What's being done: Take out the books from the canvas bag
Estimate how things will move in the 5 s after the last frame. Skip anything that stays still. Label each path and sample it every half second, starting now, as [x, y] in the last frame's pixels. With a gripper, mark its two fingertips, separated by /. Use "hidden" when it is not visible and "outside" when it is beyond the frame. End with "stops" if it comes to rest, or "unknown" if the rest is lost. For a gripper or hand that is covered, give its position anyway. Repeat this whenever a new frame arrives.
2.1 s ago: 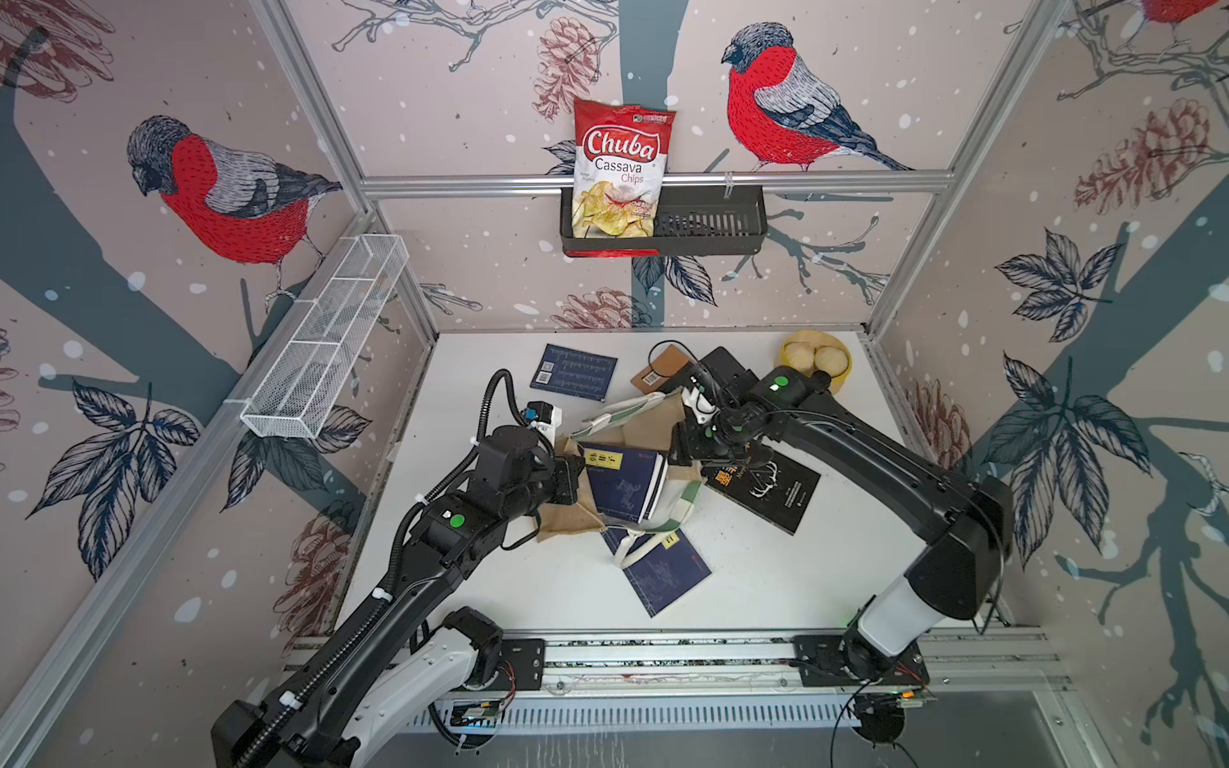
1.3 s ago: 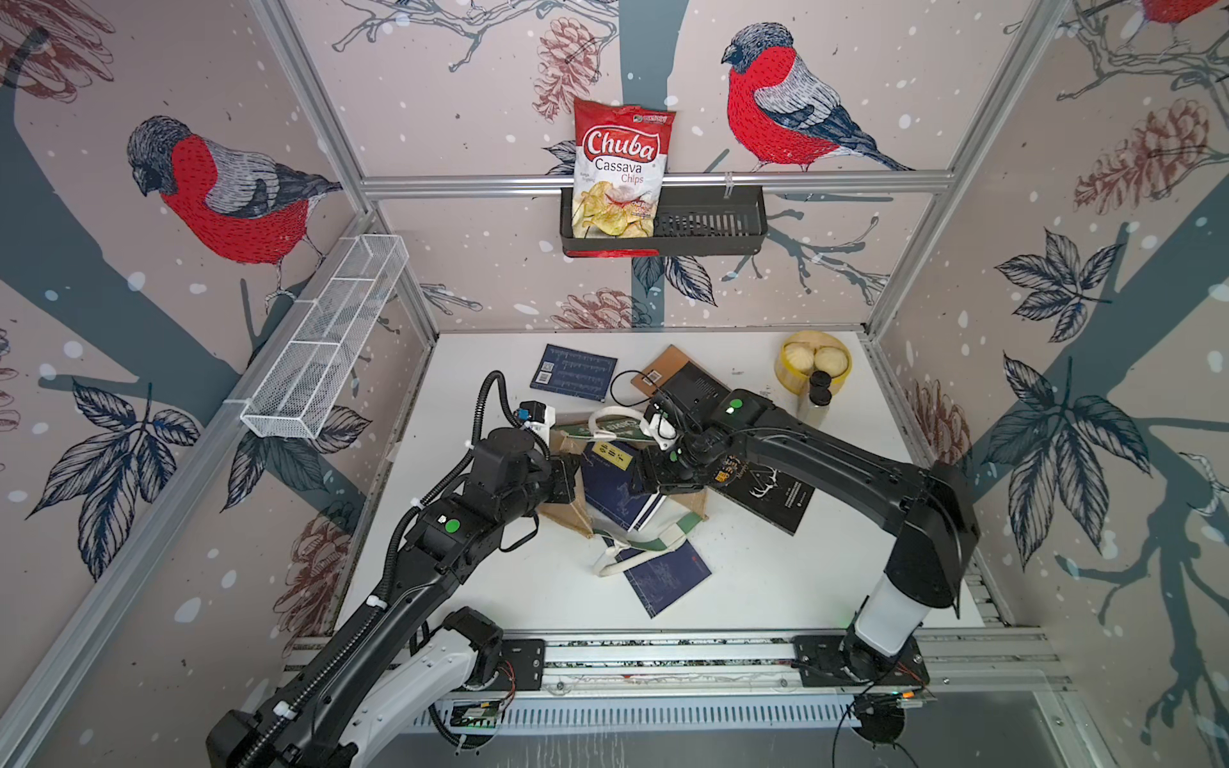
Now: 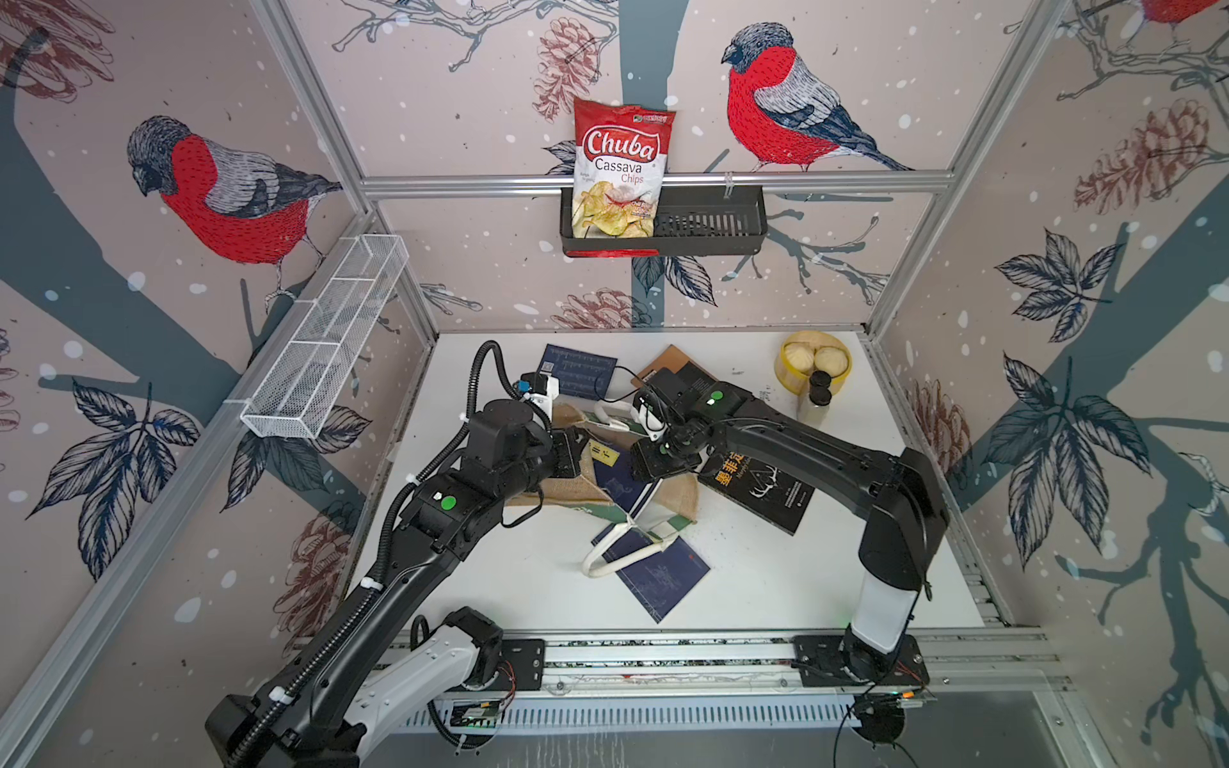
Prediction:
tan and green canvas bag: [618, 470] [618, 473] [614, 466] [589, 450] [551, 433] [543, 440] [535, 445] [534, 445] [576, 434] [587, 452] [590, 456]
navy book with yellow label: [620, 476] [622, 480] [623, 475] [600, 474] [563, 484] [564, 484] [568, 473] [567, 470] [590, 442] [611, 455] [602, 463]
navy book with yellow label: [626, 482] [629, 488] [628, 482] [626, 476] hidden hidden hidden hidden [595, 449] [619, 458] [614, 465]
robot's left gripper: [588, 433]/[589, 433] [583, 437]/[584, 437] [585, 434]/[585, 434] [555, 384]/[556, 384] [535, 442]/[536, 441] [532, 453]/[533, 453] [538, 448]/[539, 448] [540, 449]/[541, 448] [536, 424]/[537, 424] [531, 464]/[531, 463] [536, 455]/[536, 454]
robot's right gripper: [633, 477]/[659, 470] [639, 497]/[666, 502] [692, 444]/[718, 457] [663, 462]/[689, 474] [618, 475]/[644, 482] [613, 500]/[648, 497] [596, 463]/[624, 461] [604, 436]/[604, 436] [619, 393]/[620, 393] [630, 397]/[631, 398] [633, 406]/[646, 409]

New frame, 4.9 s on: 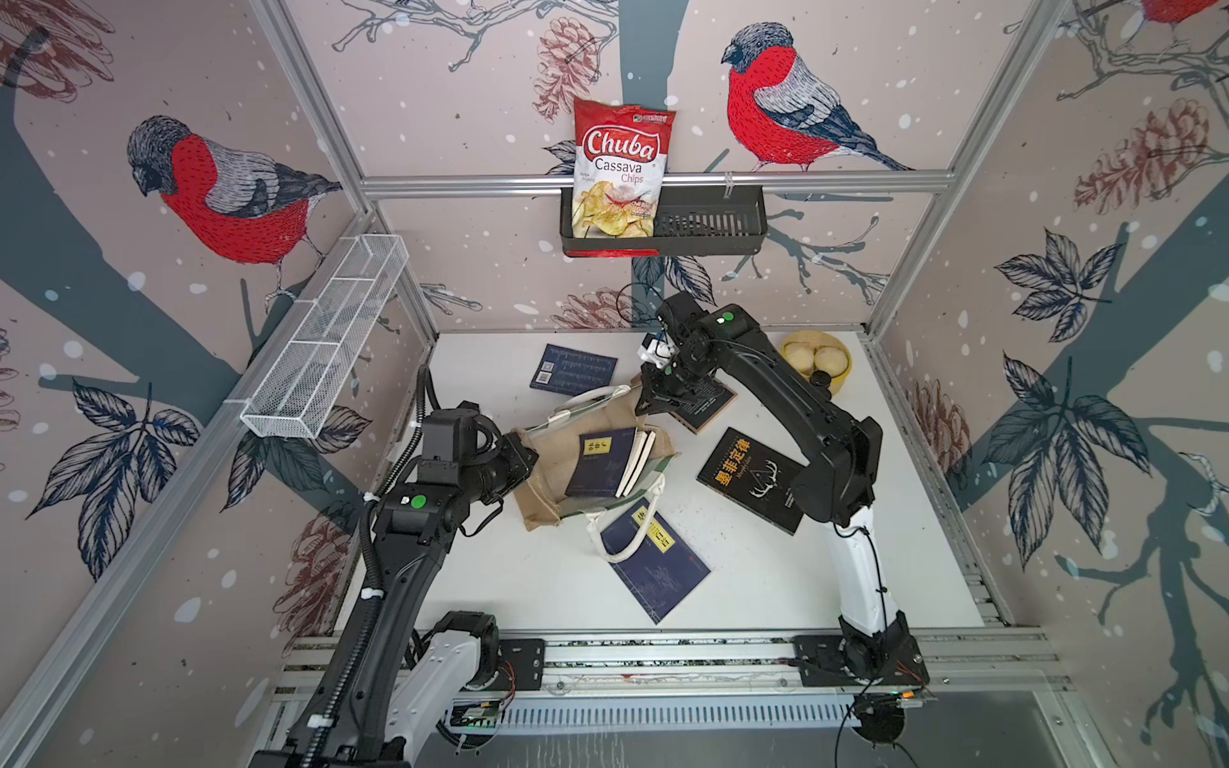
robot's right gripper: [637, 413]/[638, 413] [645, 370]/[664, 376] [608, 439]/[632, 441] [608, 463]/[637, 464] [608, 465]/[642, 465] [592, 461]/[621, 463] [611, 464]/[620, 464] [622, 466]/[627, 466] [627, 457]/[628, 457] [637, 453]/[655, 453] [638, 465]/[652, 465]

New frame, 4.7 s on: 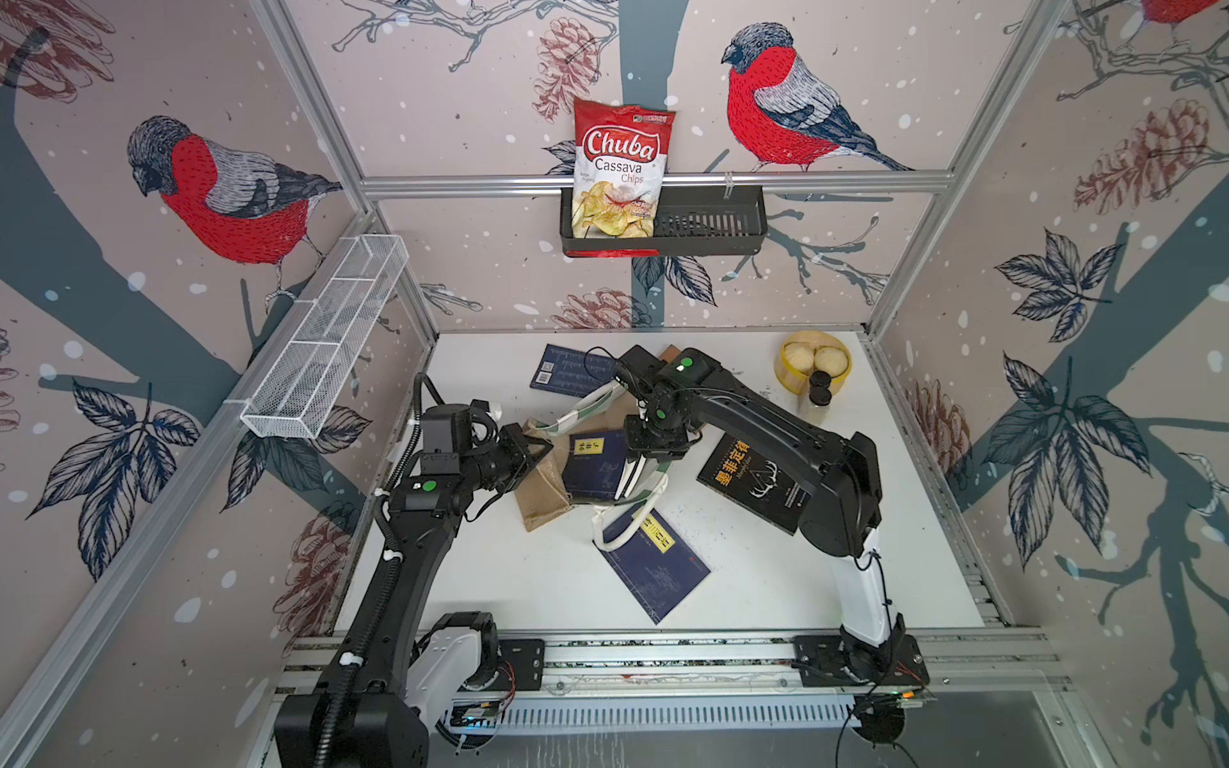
tan and green canvas bag: [590, 455] [589, 456] [588, 457] [593, 455] [601, 451] [601, 450] [600, 449] [593, 447] [585, 445] [565, 441] [554, 440]
navy book with yellow label: [595, 463] [594, 463] [593, 463] [599, 461] [607, 459] [615, 452] [626, 432] [664, 385] [713, 359] [733, 366] [784, 377]
navy book with yellow label: [607, 467] [605, 467] [603, 467] [609, 464] [618, 461] [621, 457] [617, 454] [609, 452] [602, 449] [578, 444] [566, 442]
robot's left gripper: [551, 444]/[551, 444] [551, 444]/[551, 444] [551, 444]/[552, 444] [551, 444]/[552, 443] [551, 444]/[552, 443] [551, 443]/[551, 443] [541, 439]/[541, 439] [533, 434]/[533, 434] [523, 435]/[523, 434] [499, 432]/[499, 432] [502, 434]/[503, 433]
robot's right gripper: [629, 460]/[657, 460] [635, 464]/[650, 465] [633, 464]/[637, 465] [634, 452]/[637, 453] [656, 443]/[658, 444] [641, 428]/[644, 428] [658, 407]/[661, 408] [702, 366]/[705, 368] [770, 341]/[772, 343] [772, 363]/[773, 365] [815, 376]/[816, 378]

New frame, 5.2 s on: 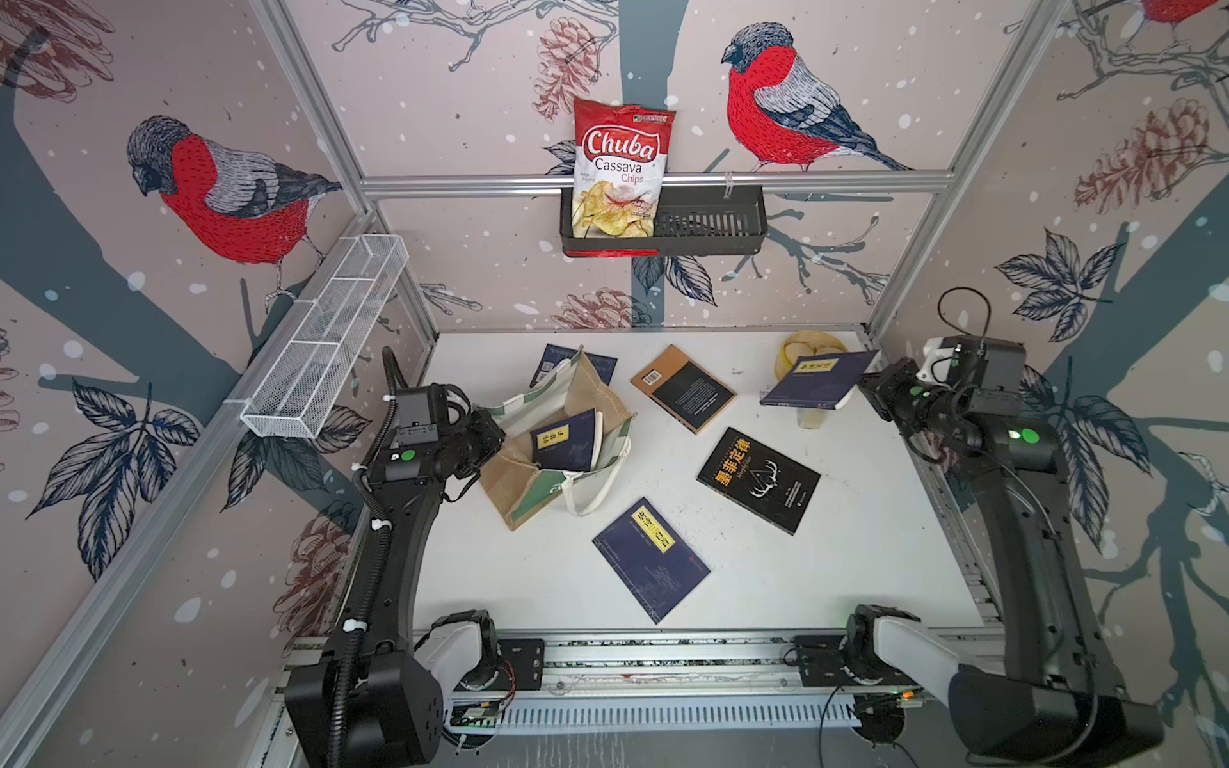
tan and green canvas bag: [555, 440] [557, 440] [557, 440] [559, 440] [559, 440] [559, 440] [571, 440] [588, 452] stops
navy book with yellow label: [818, 378] [889, 420] [873, 463] [864, 478] [860, 472] stops
navy book with yellow label: [566, 442] [568, 444] [568, 444] [568, 445] [568, 445] [568, 445] [581, 445] [591, 462] stops
robot's left gripper: [503, 434]/[503, 433] [505, 431]/[506, 430] [508, 432]/[508, 432] [511, 435]/[511, 434] [513, 433]/[514, 433] [517, 432]/[517, 432] [530, 427]/[530, 427] [534, 436]/[534, 436] stops
robot's right gripper: [858, 379]/[859, 381] [928, 424]/[929, 427] [914, 475]/[915, 478] [906, 505]/[907, 507] [902, 500]/[904, 503] [884, 460]/[917, 496] [760, 404]/[796, 422] [594, 430]/[632, 430] [613, 484]/[652, 482] [605, 471]/[644, 473] [608, 469]/[647, 473]

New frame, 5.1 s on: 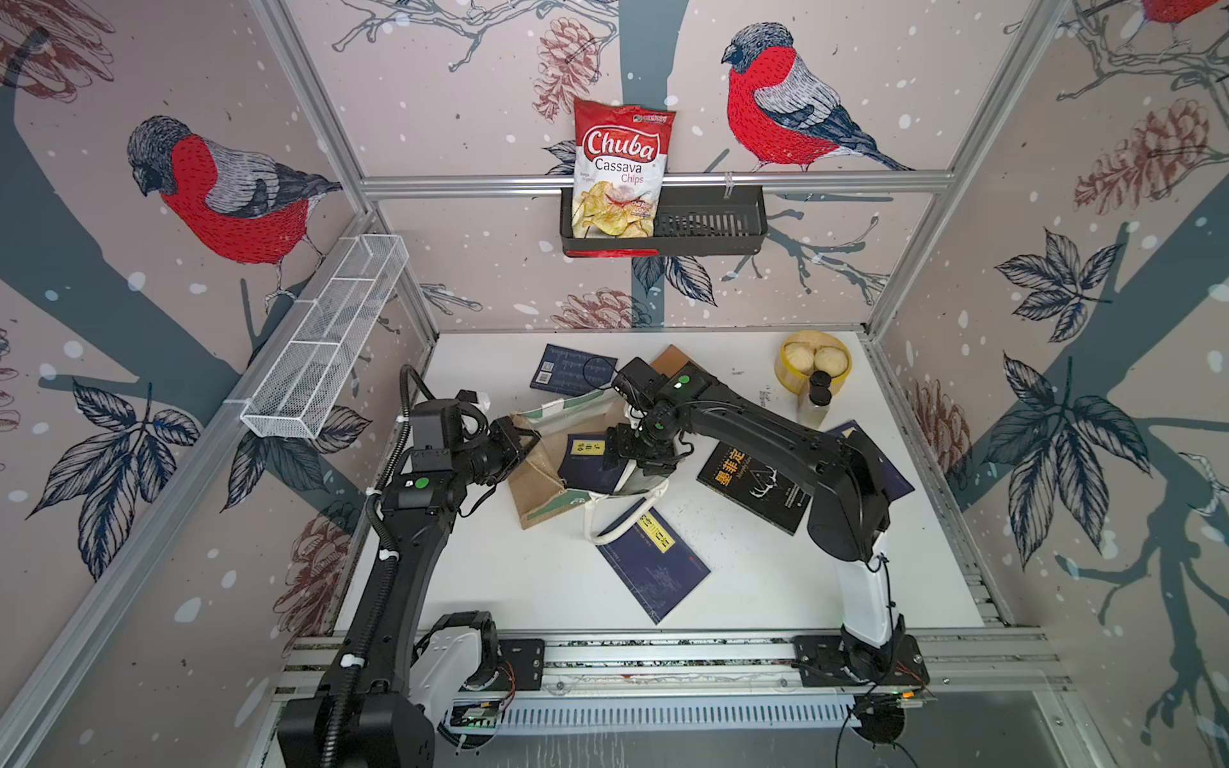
tan and green canvas bag: [590, 457] [590, 457] [590, 456] [590, 455] [594, 452] [600, 444] [616, 432] [636, 435] stops
navy book with yellow label: [593, 465] [593, 465] [590, 463] [588, 459] [599, 446] [628, 417] [679, 378] [700, 368] [680, 373] [607, 392] [609, 377]
robot's left gripper: [538, 435]/[538, 434] [539, 437]/[540, 437] [542, 435]/[542, 434] [543, 433]/[543, 432] [543, 432]/[543, 431] [543, 428]/[543, 428] [567, 405]/[567, 405] [595, 412]/[596, 412] [557, 392]/[579, 367] [499, 361]/[528, 338] [550, 408]/[564, 393]
robot's right gripper: [605, 468]/[643, 473] [597, 465]/[629, 473] [590, 457]/[614, 465] [592, 457]/[608, 461] [607, 449]/[611, 450] [642, 417]/[646, 418] [705, 378]/[709, 380] [725, 366]/[728, 369] [721, 370]/[724, 372] [635, 389]/[638, 390] [639, 375]/[641, 377]

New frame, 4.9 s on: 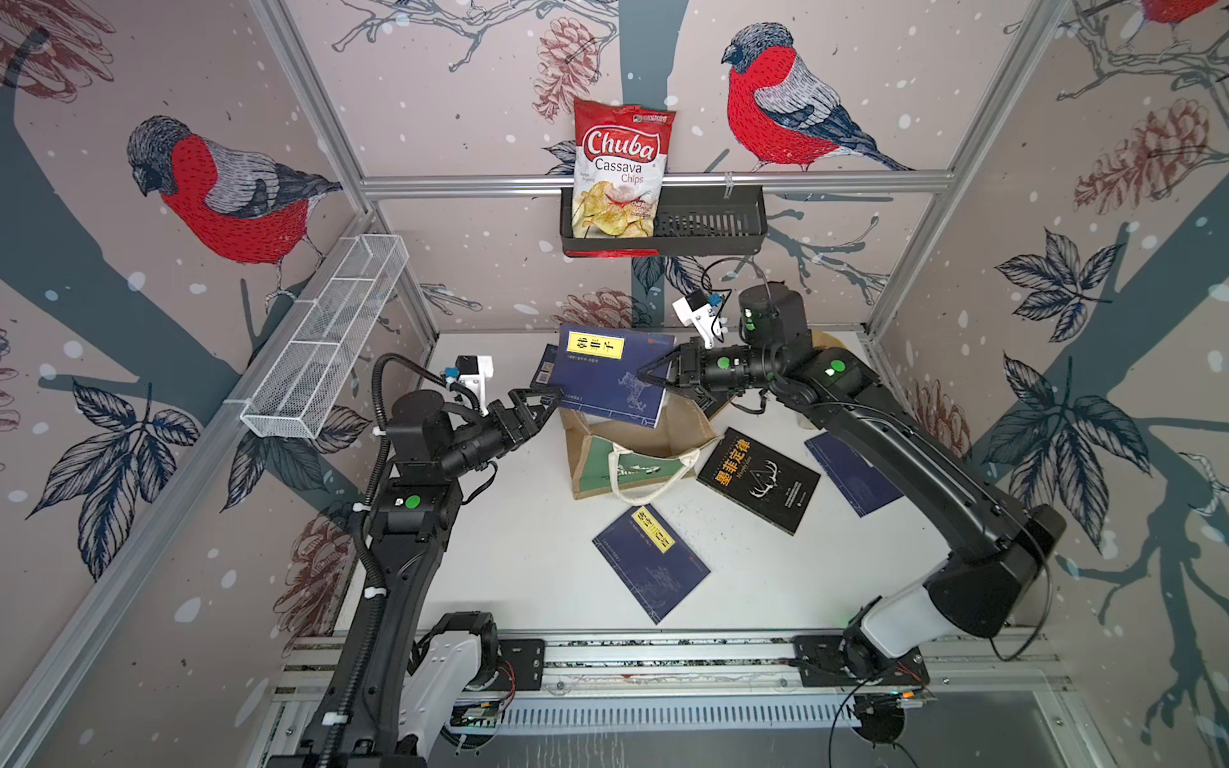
navy book with yellow label: [611, 374] [601, 394] [603, 390] [605, 390] [614, 386] [603, 390] [605, 395] [548, 367] [488, 345] [475, 405] [476, 453]
robot's left gripper: [545, 407]/[561, 392] [565, 386]/[567, 381] [566, 380]/[566, 379] [566, 382]/[566, 377] [567, 379]/[567, 378] [568, 382]/[568, 381] [568, 385]/[568, 385] [513, 368]/[514, 366] [456, 347]/[457, 345] [449, 412]/[450, 409] [438, 474]/[450, 445]
robot's right gripper: [639, 375]/[641, 376] [637, 392]/[638, 393] [640, 395]/[643, 398] [651, 392]/[652, 394] [661, 389]/[662, 390] [650, 393]/[652, 394] [654, 387]/[667, 396] [696, 372]/[710, 388] [704, 380]/[718, 397] [711, 400]/[726, 419] [715, 412]/[732, 433]

